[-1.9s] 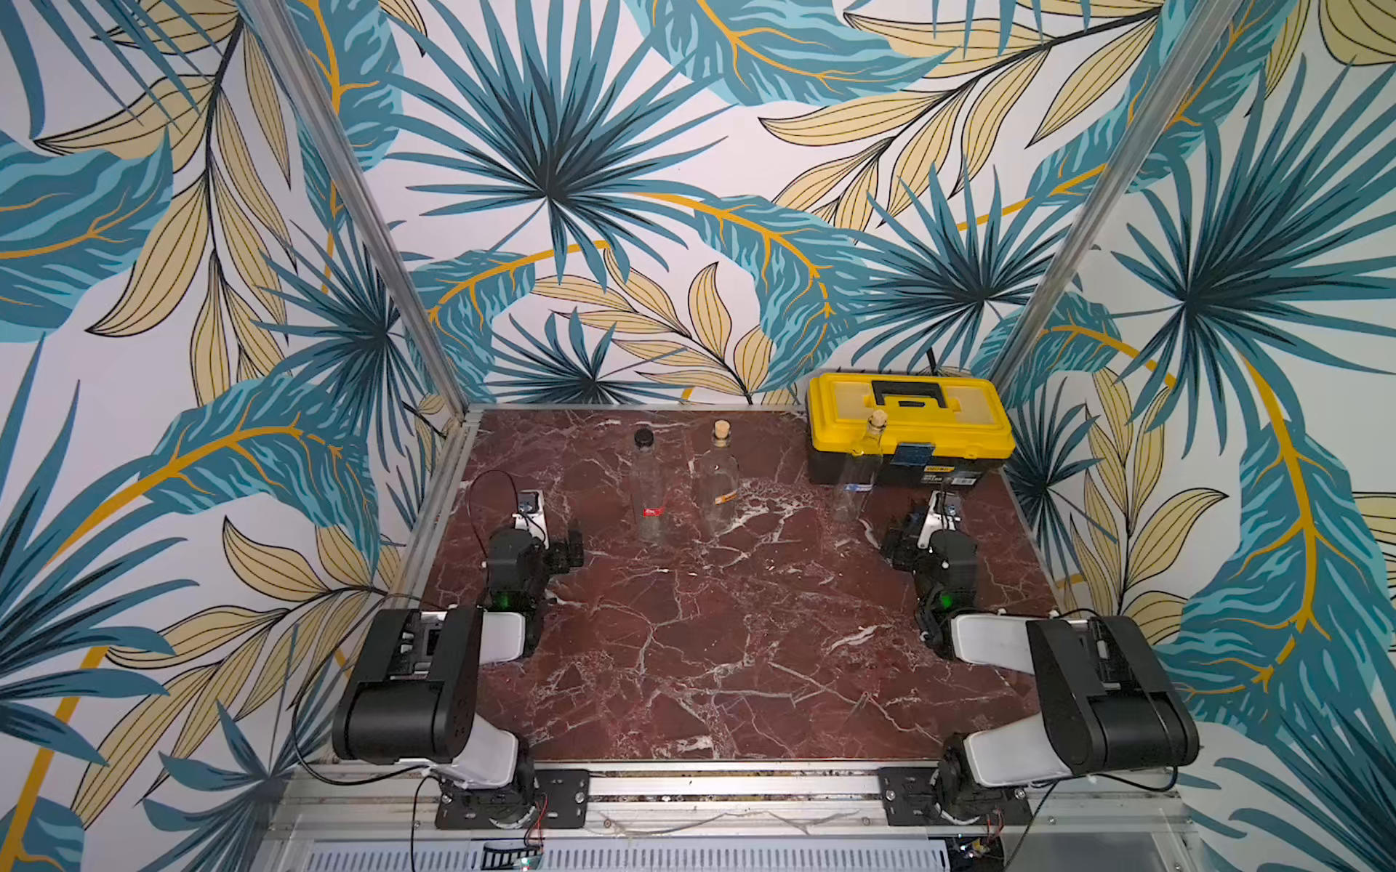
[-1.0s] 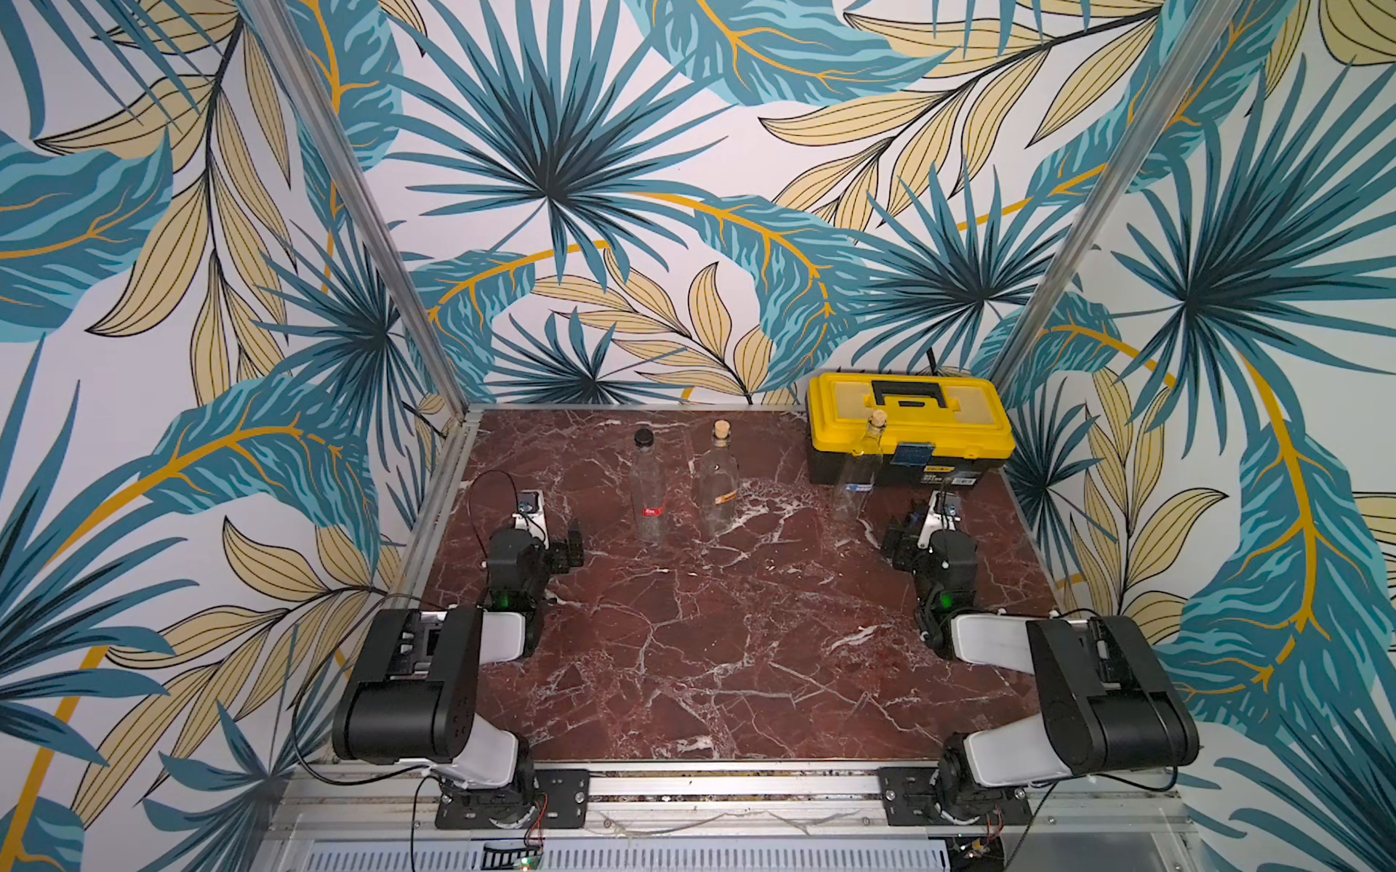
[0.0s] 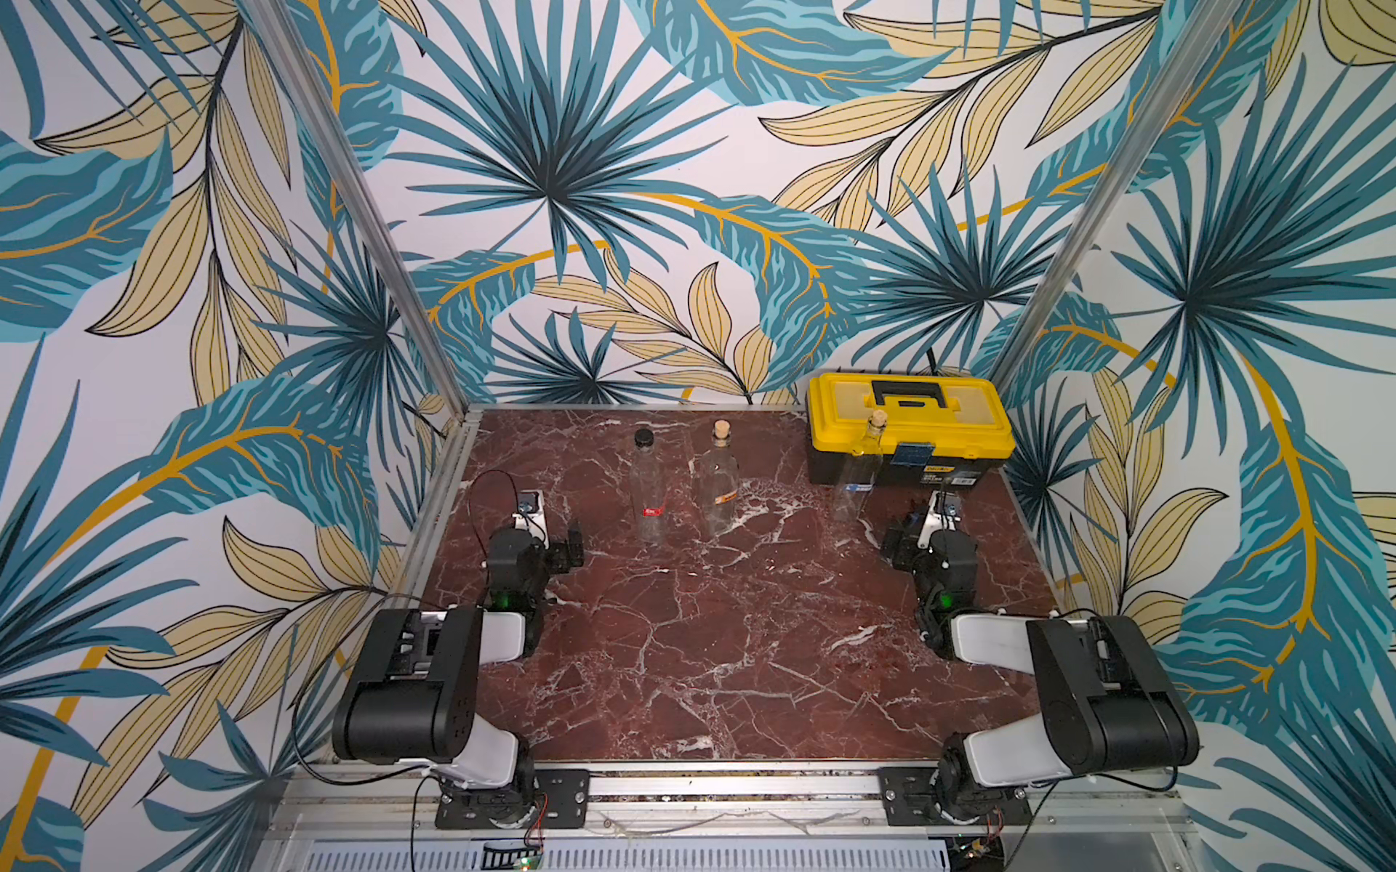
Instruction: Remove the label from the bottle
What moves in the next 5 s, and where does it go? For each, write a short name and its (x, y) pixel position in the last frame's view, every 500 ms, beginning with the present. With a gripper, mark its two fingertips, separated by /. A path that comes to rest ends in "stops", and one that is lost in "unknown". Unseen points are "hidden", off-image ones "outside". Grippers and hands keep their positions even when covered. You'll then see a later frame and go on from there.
robot's left gripper: (522, 524)/(574, 523) (507, 499)/(563, 496) (515, 486)/(572, 485) (537, 480)/(591, 478) (543, 487)/(598, 483) (553, 472)/(611, 474) (555, 468)/(613, 471) (565, 457)/(622, 465) (599, 452)/(650, 469) (607, 435)/(657, 453) (614, 423)/(663, 442)
robot's right gripper: (896, 519)/(950, 527) (910, 502)/(966, 513) (917, 507)/(973, 525) (916, 517)/(972, 539) (895, 523)/(948, 539) (877, 527)/(930, 536) (868, 528)/(921, 534) stops

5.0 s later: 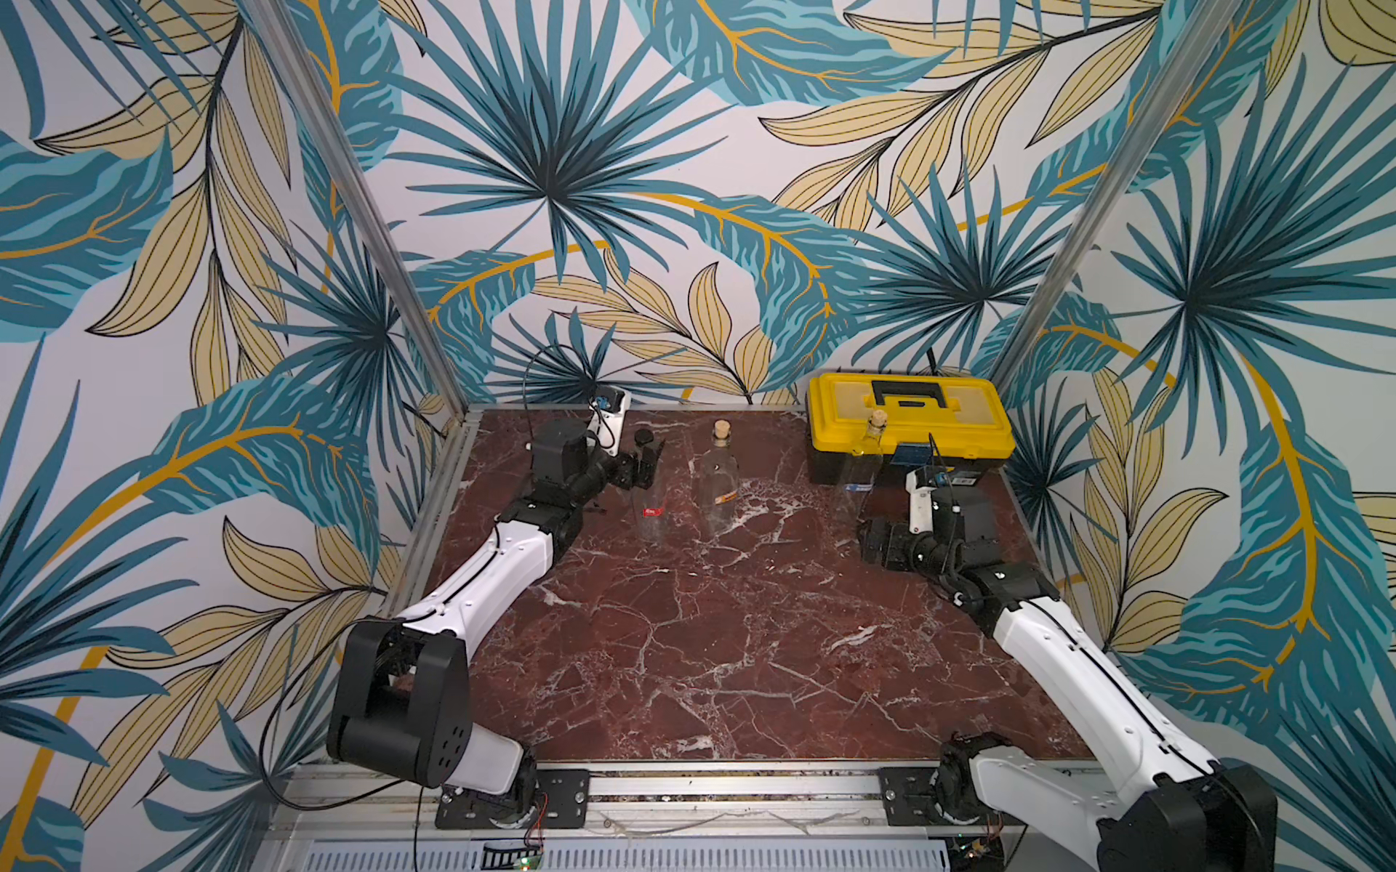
clear glass bottle with black cap: (648, 490) (648, 490) (648, 490) (642, 490) (639, 494) (652, 511) (674, 534) (686, 542) (691, 541) stops
small red and white label: (652, 512) (652, 512) (652, 512) (645, 511) (641, 514) (658, 533) (684, 552) (699, 556) (707, 551) (715, 547) hidden
robot's left gripper: (614, 423)/(663, 442) (618, 418)/(666, 436) (628, 419)/(668, 435) (636, 422)/(661, 432) (643, 428)/(655, 433) (639, 444)/(652, 446) (644, 463)/(657, 460) (644, 471)/(656, 465) stops
robot's right gripper: (859, 528)/(912, 532) (857, 527)/(910, 530) (857, 526)/(909, 529) (855, 526)/(907, 529) (848, 529)/(900, 530) (817, 537)/(857, 533) (791, 551)/(817, 547) (763, 571)/(790, 559) (730, 584)/(767, 553) (708, 577)/(748, 539) (716, 567)/(745, 537)

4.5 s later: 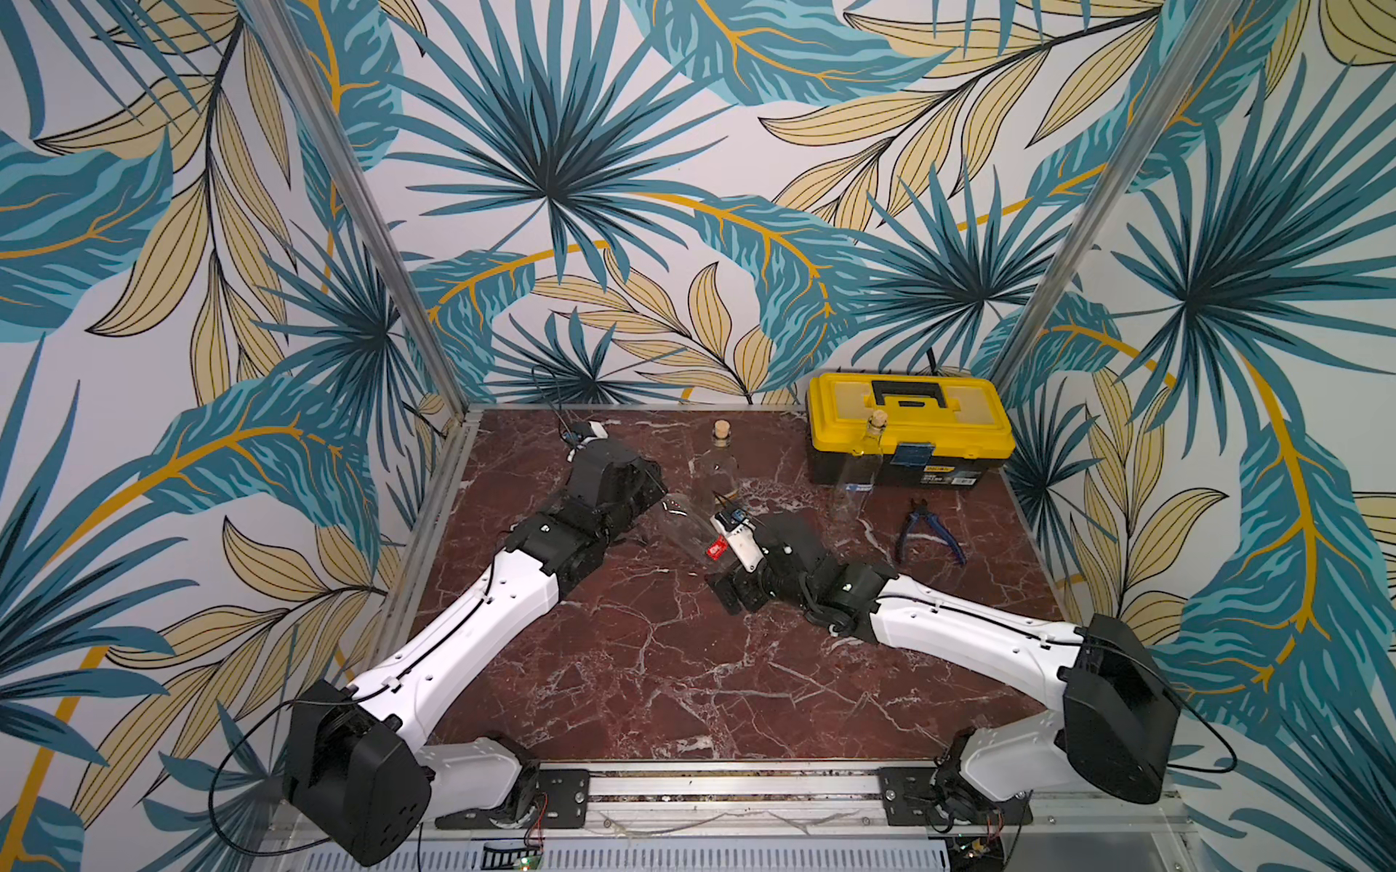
clear glass bottle with black cap: (696, 541) (699, 539) (703, 537) (704, 540) (703, 550) (703, 559) (705, 564) (707, 569) stops
small red and white label: (715, 547) hidden hidden hidden hidden hidden hidden hidden (723, 579) stops
robot's left gripper: (647, 475)/(658, 467) (651, 474)/(661, 465) (659, 475)/(670, 467) (670, 468)/(680, 463) (663, 486)/(675, 481) (660, 492)/(671, 487) stops
robot's right gripper: (708, 577)/(748, 539) (716, 567)/(745, 537) (716, 579)/(736, 552) (715, 587)/(736, 561) (710, 604)/(729, 579) (704, 612)/(722, 588) (704, 614)/(725, 589) (705, 615)/(728, 589) (738, 581)/(749, 571) (725, 579)/(732, 573) (716, 588)/(726, 578)

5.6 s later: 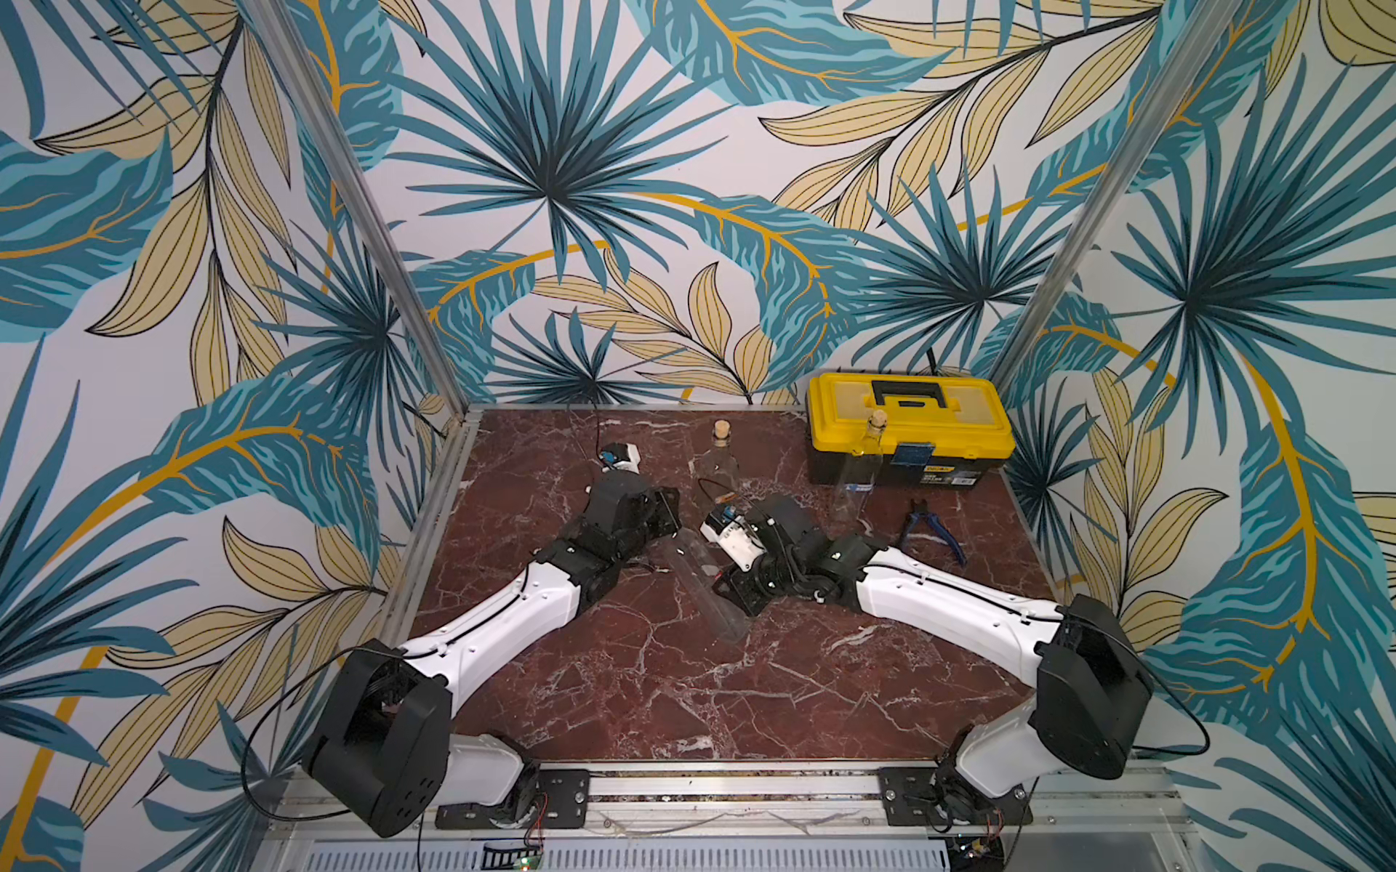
clear glass bottle with black cap: (707, 578) (707, 578) (706, 577) (705, 576) (705, 575) (705, 570) (705, 566) (705, 565) (706, 565) (696, 603) (688, 610)
small red and white label: (724, 580) hidden hidden hidden hidden hidden hidden hidden (722, 567) (712, 600) (702, 604)
robot's left gripper: (666, 498)/(677, 494) (666, 498)/(677, 494) (665, 499)/(676, 494) (663, 498)/(674, 494) (662, 498)/(674, 493) (664, 495)/(675, 492) (664, 496)/(676, 492) (666, 496)/(678, 493) (668, 496)/(680, 494) (674, 516)/(686, 514) (653, 554)/(666, 553)
robot's right gripper: (715, 589)/(725, 579) (715, 588)/(723, 579) (718, 584)/(723, 578) (717, 582)/(719, 579) (718, 580)/(718, 580) (720, 576)/(720, 575) (720, 573)/(720, 573) (723, 570)/(723, 570) (724, 570)/(724, 570) (744, 553)/(744, 553) (738, 561)/(743, 558)

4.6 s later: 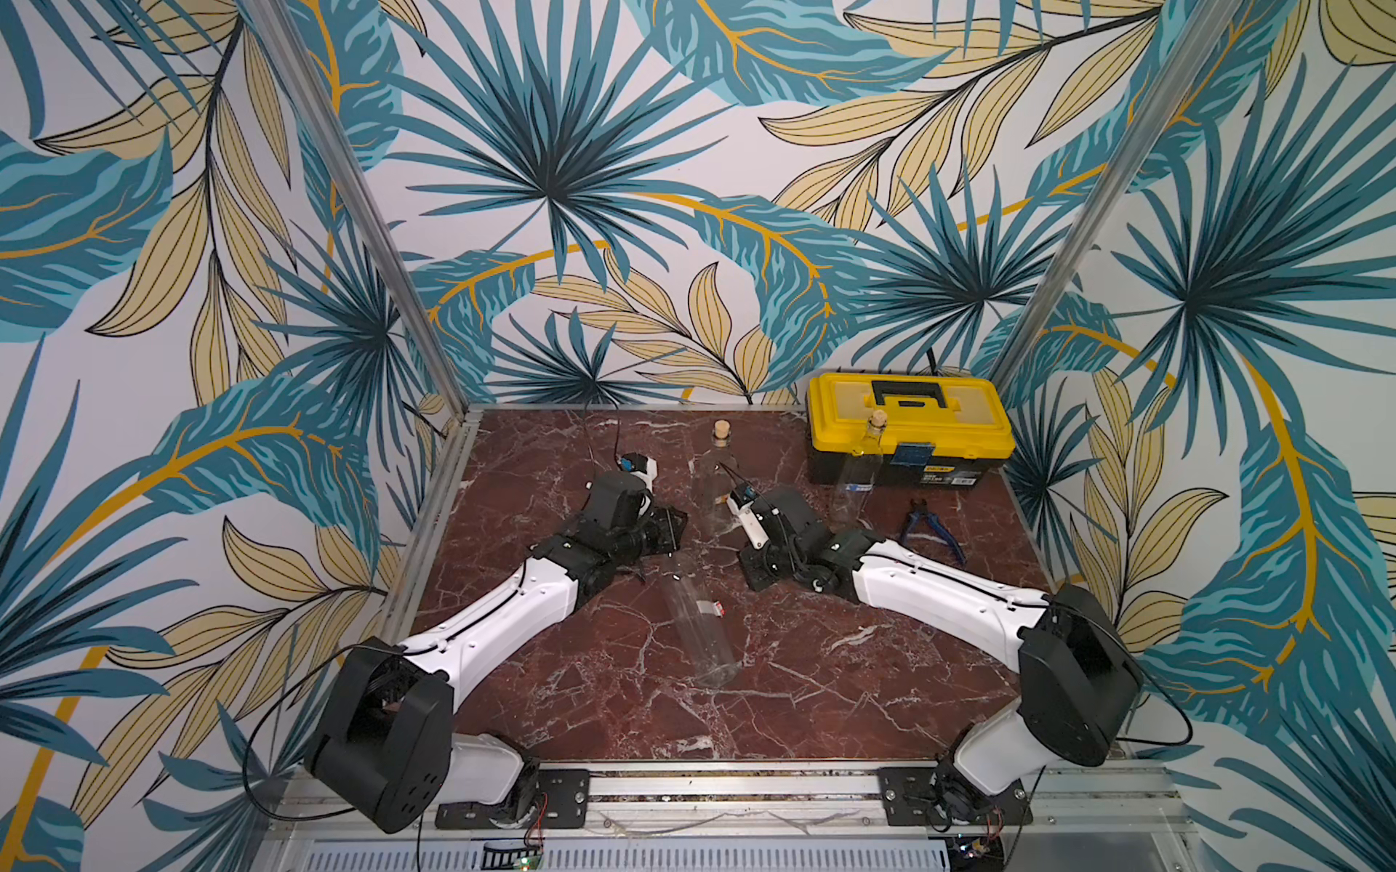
small red and white label: (709, 608) (701, 603) (693, 598) (685, 593) (687, 586) stops
robot's left gripper: (674, 523)/(685, 521) (649, 551)/(662, 549) (643, 522)/(656, 520) (648, 503)/(661, 500) (653, 498)/(664, 495) stops
robot's right gripper: (744, 553)/(745, 553) (733, 568)/(742, 562) (716, 581)/(733, 569) (705, 588)/(719, 576) (706, 592)/(718, 581) (701, 591)/(712, 581) (701, 589)/(706, 584) (701, 586)/(701, 586) (705, 586)/(705, 586) (710, 582)/(710, 582) (714, 577)/(714, 577)

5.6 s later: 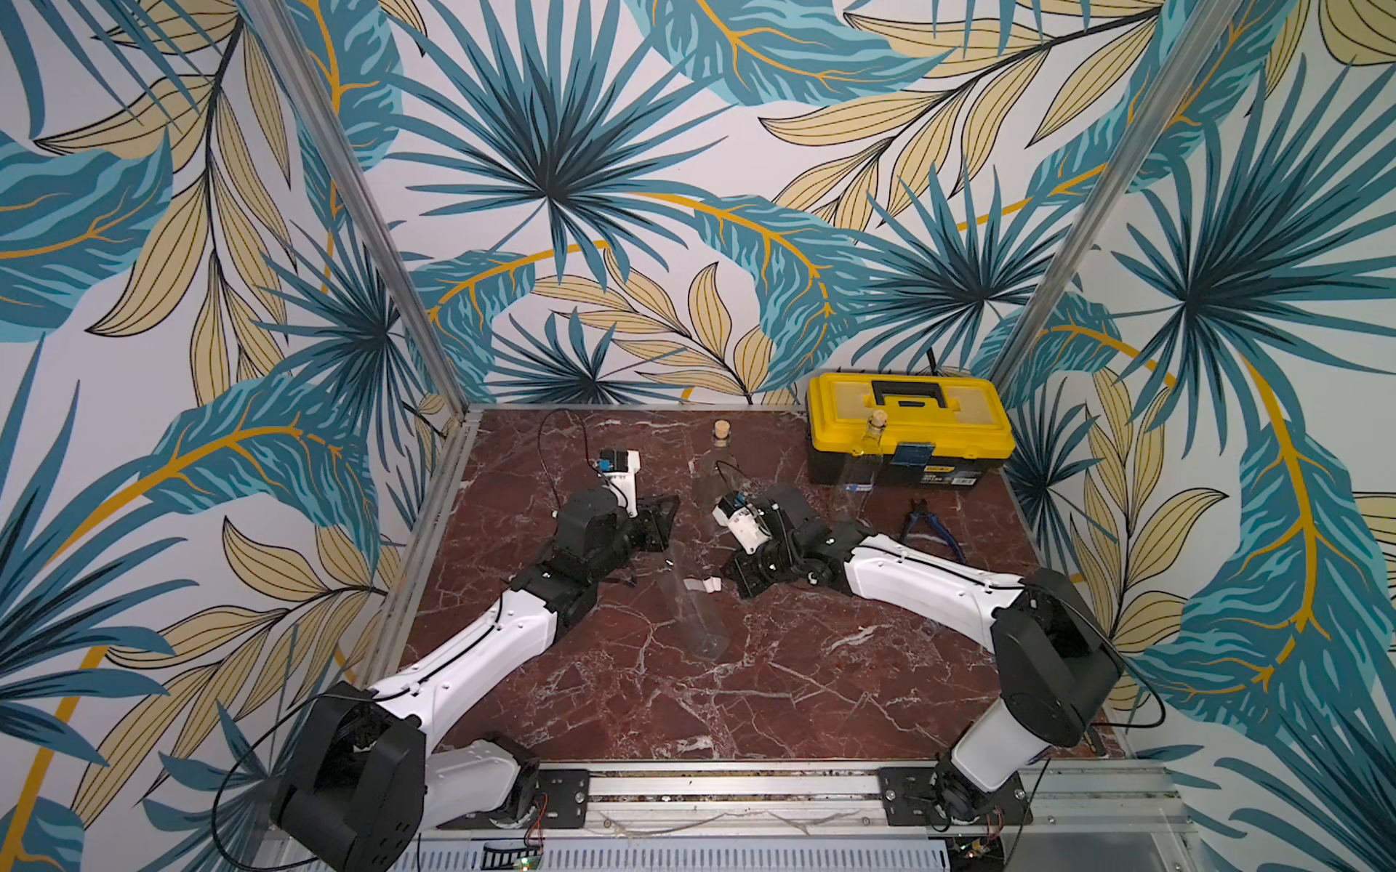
clear glass bottle with black cap: (689, 593) (690, 594) (691, 595) (691, 594) (691, 590) (691, 574) (688, 558) (687, 558) (700, 548) (710, 541) (711, 541)
small red and white label: (702, 584) (704, 585) (702, 586) (701, 586) (705, 585) (715, 573) (715, 563) (715, 565) (727, 554) (736, 545) (737, 543)
robot's left gripper: (666, 500)/(677, 500) (670, 499)/(681, 500) (673, 499)/(684, 499) (678, 499)/(688, 499) (682, 497)/(692, 498) (683, 473)/(691, 477) (697, 456)/(700, 462) (699, 454)/(703, 461) (709, 443)/(713, 448) (712, 432)/(715, 438) (712, 421)/(714, 425)
robot's right gripper: (724, 571)/(724, 570) (726, 572)/(737, 563) (715, 591)/(731, 580) (708, 591)/(721, 582) (712, 596)/(733, 582) (740, 610)/(762, 591) (746, 613)/(763, 587) (737, 601)/(752, 572) (721, 598)/(733, 571) (710, 586)/(716, 560) (705, 582)/(707, 561)

